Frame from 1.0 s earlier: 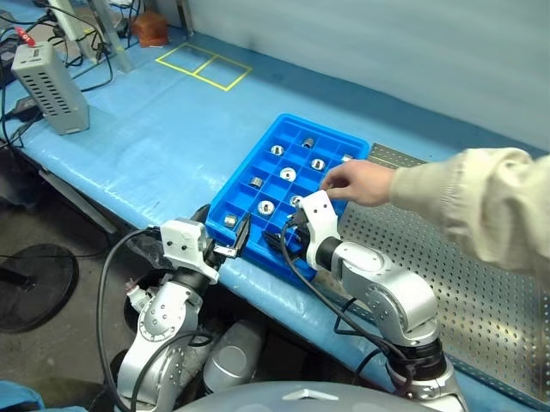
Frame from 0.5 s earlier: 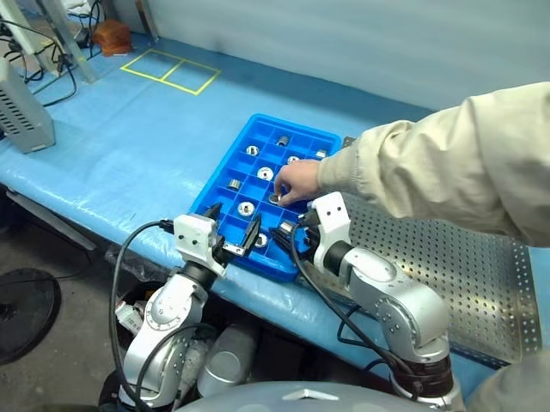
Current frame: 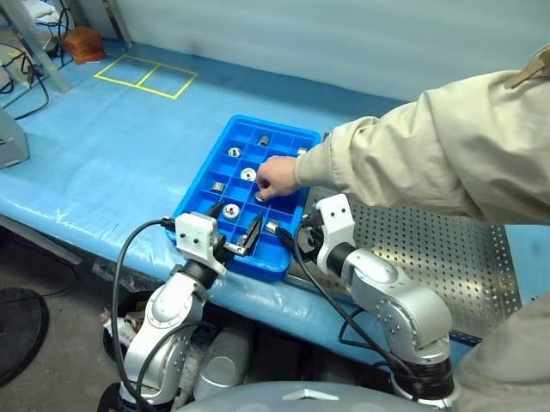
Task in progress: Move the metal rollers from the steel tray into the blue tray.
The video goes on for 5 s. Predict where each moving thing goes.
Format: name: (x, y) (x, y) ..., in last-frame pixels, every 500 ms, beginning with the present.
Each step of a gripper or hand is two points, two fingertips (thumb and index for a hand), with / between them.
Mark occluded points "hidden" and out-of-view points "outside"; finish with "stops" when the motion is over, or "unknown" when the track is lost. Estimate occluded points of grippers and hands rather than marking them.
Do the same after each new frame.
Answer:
small metal roller: (260, 197) (339, 227) (384, 244) (381, 245) hidden (363, 234) (347, 221) (310, 198) (283, 187) (289, 195) (292, 202)
left gripper: (223, 201)/(261, 213) (227, 202)/(265, 214) (231, 201)/(269, 215) (232, 199)/(272, 213) (234, 196)/(273, 210) (242, 195)/(279, 210) (240, 193)/(277, 207) (214, 199)/(253, 208) (191, 206)/(232, 209) (193, 205)/(234, 209) (197, 202)/(237, 207)
right gripper: (276, 228)/(285, 229) (276, 228)/(285, 230) (276, 228)/(285, 229) (292, 225)/(306, 226) (342, 226)/(372, 224) (347, 237)/(373, 238) (336, 226)/(357, 224) (303, 203)/(319, 200) (278, 192)/(293, 188) (283, 199)/(298, 196) (286, 205)/(301, 203)
human hand: (262, 196)/(260, 188) (342, 223)/(339, 215) (391, 237)/(391, 229) (492, 312)/(480, 300) outside outside outside outside outside outside outside

